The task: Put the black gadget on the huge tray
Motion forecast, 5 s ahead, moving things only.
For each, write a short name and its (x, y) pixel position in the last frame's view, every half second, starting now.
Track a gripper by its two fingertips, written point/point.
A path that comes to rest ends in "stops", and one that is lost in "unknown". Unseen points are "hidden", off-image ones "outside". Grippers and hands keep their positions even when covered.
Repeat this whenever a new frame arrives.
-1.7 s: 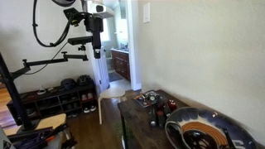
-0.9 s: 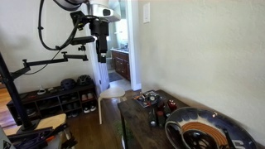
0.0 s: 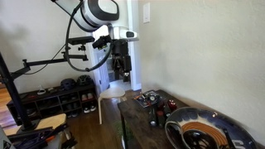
gripper: (126, 81)/(118, 79) (128, 83)/(119, 81) (138, 94)/(127, 91) (149, 96)/(136, 94) (149, 97)/(136, 94) (150, 102)/(137, 99) (151, 109)/(137, 106) (153, 113)/(138, 109) (155, 118)/(139, 113) (153, 118)/(145, 115) (151, 116)/(138, 112)

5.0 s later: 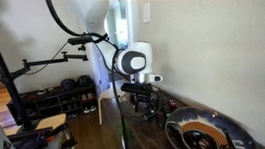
gripper: (151, 116)/(138, 112) (150, 110)/(135, 107) (151, 113)/(136, 110) (149, 116)/(139, 114) (148, 117)/(141, 115) (151, 117)/(144, 115) (152, 116)/(145, 114) (145, 121)/(138, 119) (148, 117)/(139, 114) (154, 111)/(138, 107) (153, 110)/(138, 106)

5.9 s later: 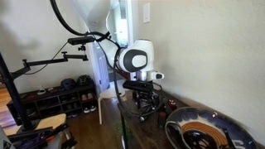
black flashlight: (147, 113) (147, 113) (148, 111) (155, 105) (163, 102) (174, 105) (184, 110) (191, 114) (193, 118) (194, 121) (195, 123)
gripper: (152, 112)/(140, 108) (149, 115)/(143, 112) (150, 112)/(144, 110) (157, 105)/(150, 103) (171, 100)/(163, 99) (182, 103)/(173, 102) (192, 109)/(182, 108) (198, 113)/(188, 112) (199, 116)/(190, 115) (200, 118)/(187, 116) (201, 107)/(180, 104)

